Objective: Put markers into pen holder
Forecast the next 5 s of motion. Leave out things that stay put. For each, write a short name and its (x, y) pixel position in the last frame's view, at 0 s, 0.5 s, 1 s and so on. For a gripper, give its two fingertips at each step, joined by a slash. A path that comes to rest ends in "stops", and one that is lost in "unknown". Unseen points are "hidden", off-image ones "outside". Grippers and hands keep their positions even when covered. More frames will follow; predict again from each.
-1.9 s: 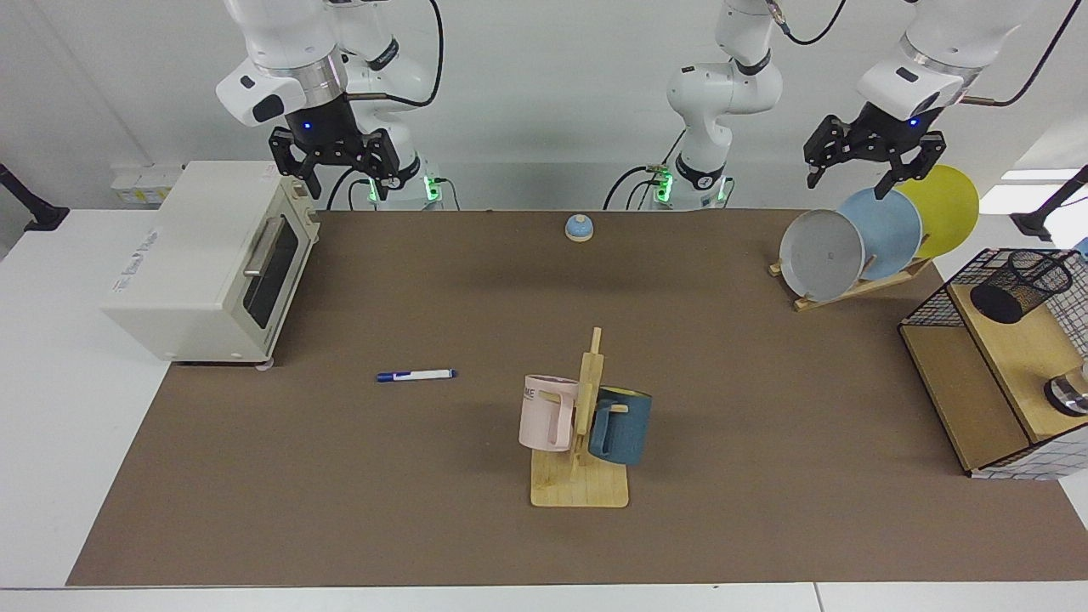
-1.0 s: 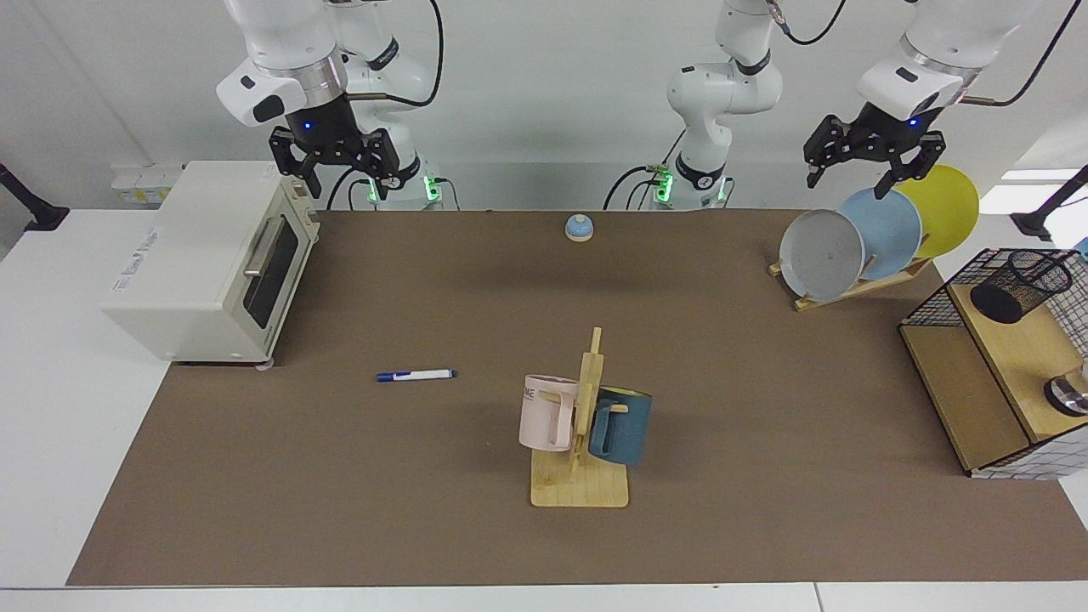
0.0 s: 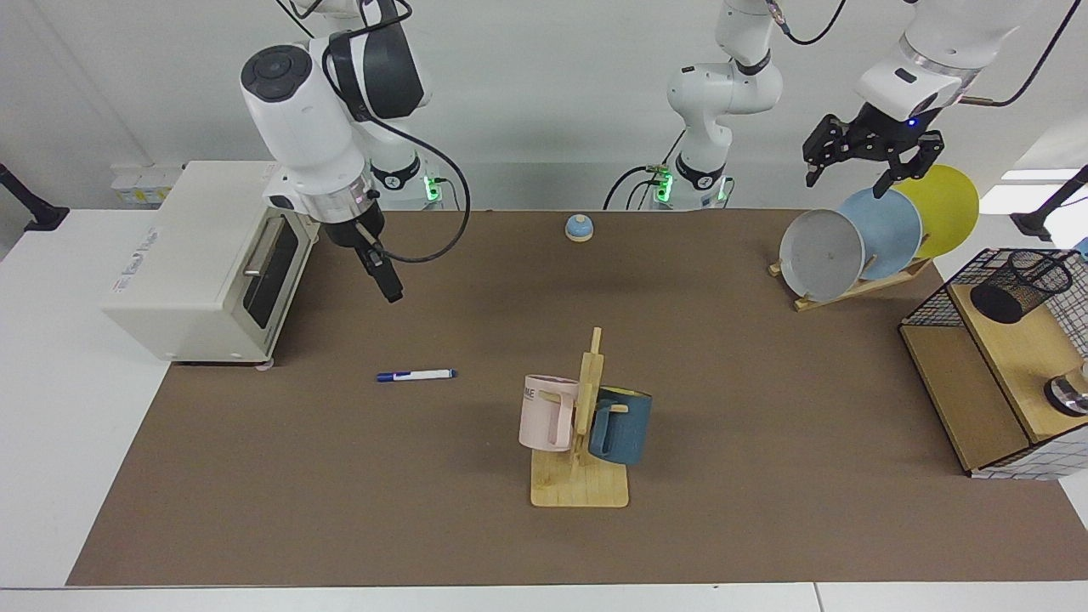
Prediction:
blue and white marker: (416, 374) (416, 374) (416, 374) (416, 374) (416, 374) (416, 374) (418, 376) (412, 358) (400, 292) (429, 221) (521, 197)
left gripper: (384, 286)/(394, 301) (388, 337)/(396, 350) (400, 370)/(403, 385) (400, 380)/(402, 396) (396, 383)/(397, 401) (397, 386)/(399, 397) (398, 386)/(400, 393) (393, 363)/(394, 370) (379, 296)/(383, 303) (412, 226)/(417, 233) (507, 201)/(511, 208)
right gripper: (809, 185)/(877, 197) (808, 185)/(876, 197) (808, 185)/(876, 197) (808, 185)/(876, 197) (807, 185)/(875, 197) (806, 184)/(874, 196) (806, 184)/(874, 195) (806, 184)/(873, 195) (804, 184)/(872, 195) (794, 184)/(859, 197) (780, 187)/(841, 216)

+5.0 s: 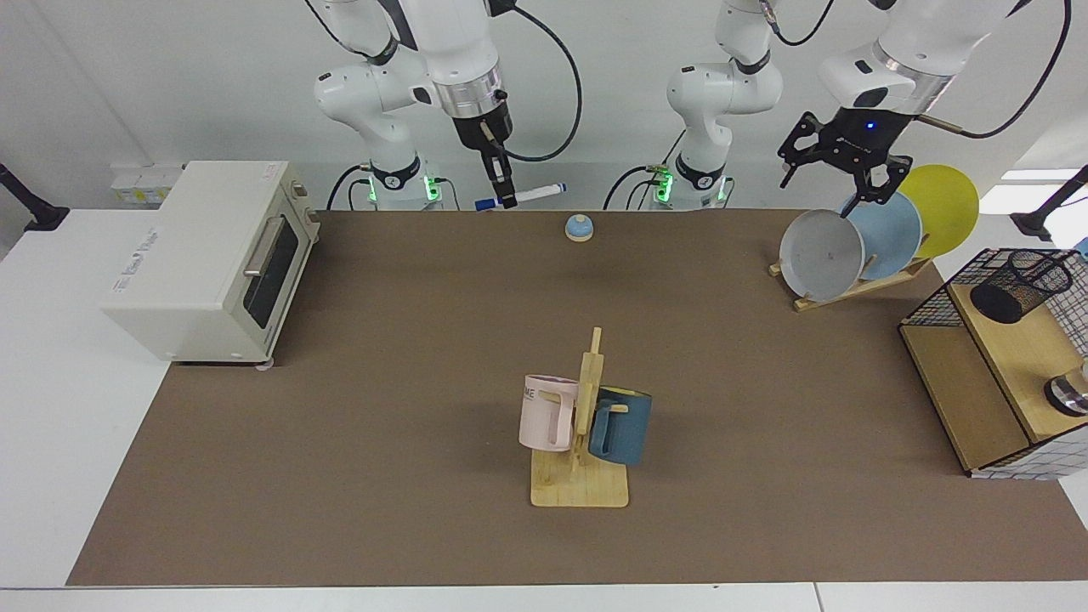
blue and white marker: (520, 197) (557, 207) (585, 218) (591, 223) (593, 226) (593, 226) (593, 226) (593, 226) (593, 226) (610, 234) (671, 250)
left gripper: (507, 201)/(510, 207) (545, 210)/(548, 219) (575, 221)/(577, 228) (581, 227)/(584, 234) (585, 229)/(588, 236) (585, 229)/(588, 236) (585, 229)/(588, 236) (585, 229)/(588, 236) (584, 228)/(589, 236) (578, 227)/(586, 239) (514, 224)/(543, 242)
right gripper: (782, 187)/(843, 216) (681, 187)/(724, 214) (615, 193)/(643, 220) (605, 202)/(625, 226) (599, 207)/(614, 229) (598, 209)/(611, 231) (599, 212)/(611, 234) (602, 216)/(612, 235) (606, 220)/(612, 233) (625, 229)/(631, 238) (687, 242)/(693, 250)

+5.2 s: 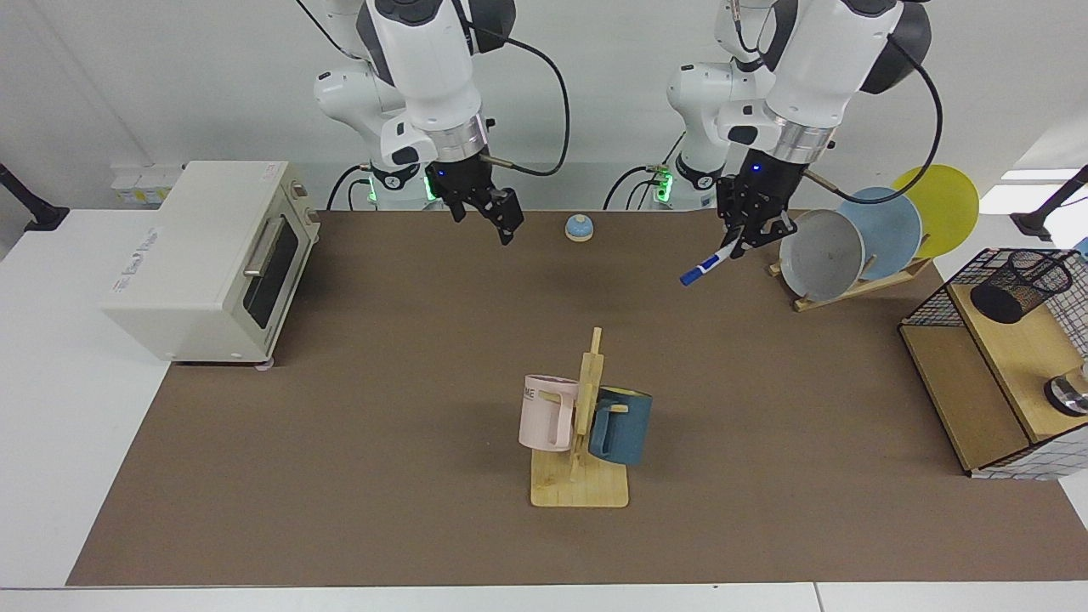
blue and white marker: (716, 258) (812, 258) (911, 241) (998, 220) (1055, 214) (1080, 220) (1086, 232) (1084, 245) (1079, 250) (1070, 257) (1056, 268)
left gripper: (459, 221)/(505, 243) (354, 233)/(414, 243) (324, 229)/(389, 234) (312, 221)/(379, 221) (302, 219)/(369, 219) stops
right gripper: (729, 248)/(736, 257) (823, 242)/(833, 250) (926, 217)/(938, 225) (1018, 195)/(1033, 203) (1064, 189)/(1080, 197) outside outside outside outside outside (1074, 258)/(1082, 265)

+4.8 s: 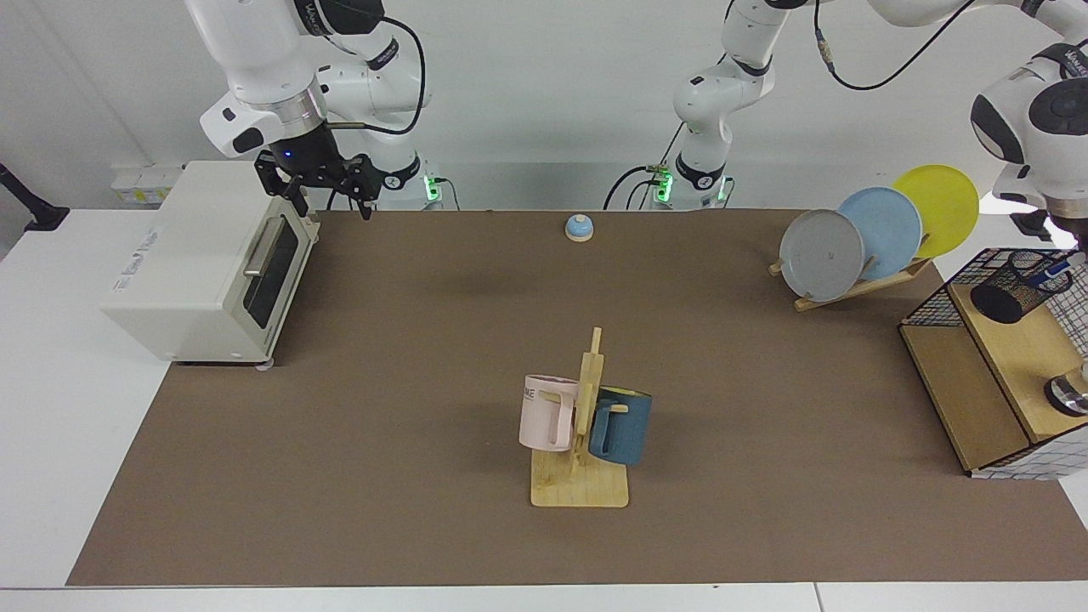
blue and white marker: (1063, 265) (1045, 272) (1033, 278) (1030, 280) (1034, 283) (1038, 286) stops
right gripper: (1080, 255)/(1086, 262) (1066, 264)/(1076, 270) (1057, 270)/(1068, 276) (1053, 269)/(1069, 279) (1043, 264)/(1079, 284) (1038, 261)/(1085, 286) (1046, 245)/(1086, 268) (1020, 217)/(1076, 252) (934, 198)/(1000, 228) (864, 191)/(932, 210) (851, 190)/(920, 206)

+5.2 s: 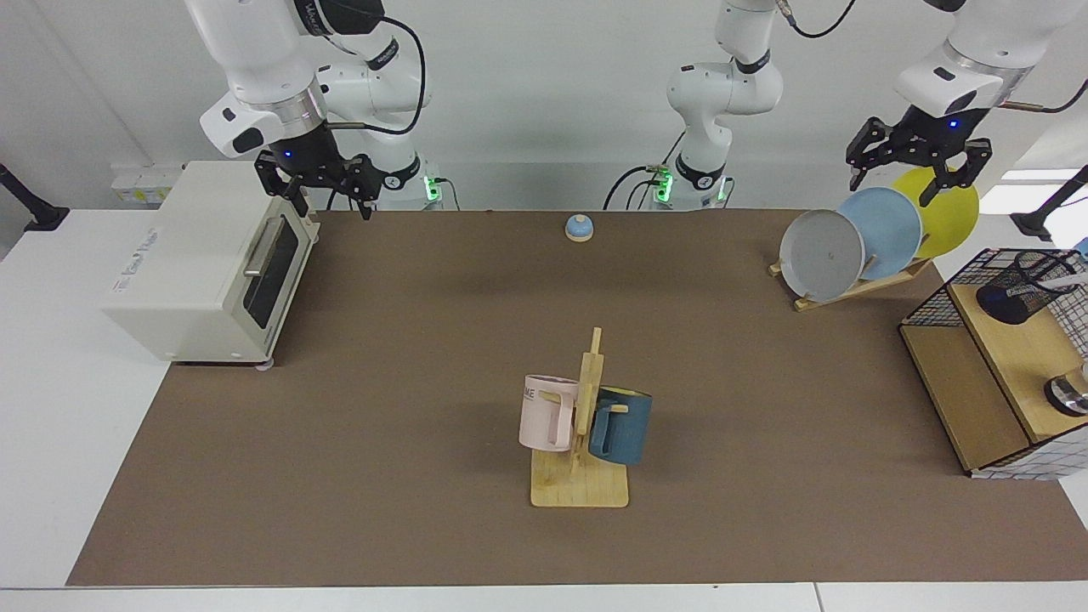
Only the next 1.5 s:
right gripper: (853, 190)/(923, 206) (845, 192)/(914, 206) (830, 194)/(900, 206) (824, 194)/(894, 206)

